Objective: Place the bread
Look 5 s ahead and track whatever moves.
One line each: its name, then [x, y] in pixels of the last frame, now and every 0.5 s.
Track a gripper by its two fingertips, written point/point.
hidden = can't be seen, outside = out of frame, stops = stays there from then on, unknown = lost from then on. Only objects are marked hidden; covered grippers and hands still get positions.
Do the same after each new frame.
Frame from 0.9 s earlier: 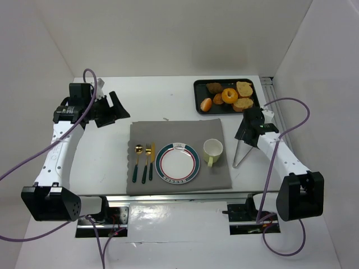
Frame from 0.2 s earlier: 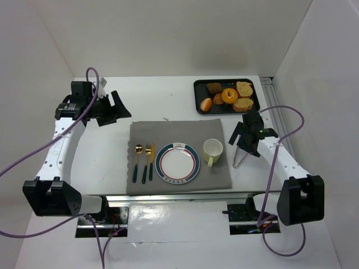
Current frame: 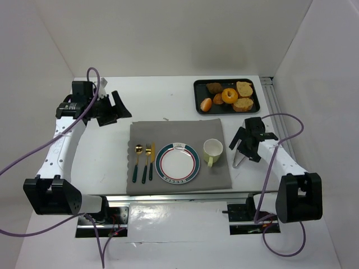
metal tongs: [246, 142] [245, 142] [253, 129] [255, 111] [256, 106] [255, 106] [257, 104] [257, 104] [259, 99] [247, 93] [206, 109]
bread slice: [243, 104] [243, 104] [243, 104] [243, 104] [243, 104] [243, 104] [243, 103] [243, 103] [247, 95] [232, 87] [181, 107]
robot's left gripper: [116, 121]/[131, 115] [117, 120]/[131, 114] [116, 119]/[130, 113] [116, 118]/[130, 112] [118, 118]/[132, 113] [119, 118]/[133, 113] [119, 118]/[133, 113] [120, 118]/[133, 113] [119, 118]/[133, 112] [118, 118]/[132, 112] [117, 108]/[131, 103]
robot's right gripper: [233, 149]/[249, 158] [236, 145]/[248, 152] [247, 133]/[251, 135] [247, 111]/[253, 114] [250, 110]/[255, 114] [248, 111]/[253, 115] [251, 105]/[256, 110] [251, 106]/[255, 110] [254, 105]/[256, 106] [256, 94]/[258, 95] [198, 117]/[200, 117]

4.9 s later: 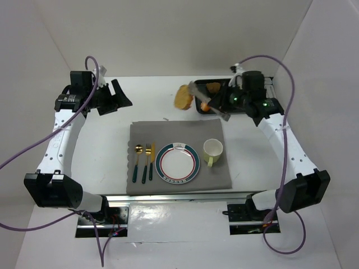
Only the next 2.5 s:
metal tongs: [208, 101] [194, 149] [201, 125] [244, 119] [250, 138] [252, 140]
bread slice: [183, 97] [171, 160] [175, 162] stops
robot's right gripper: [208, 104]/[211, 104] [196, 152]/[198, 151] [200, 131]/[206, 130] [246, 119]/[252, 122] [242, 136]/[258, 144] [246, 98]/[263, 108]

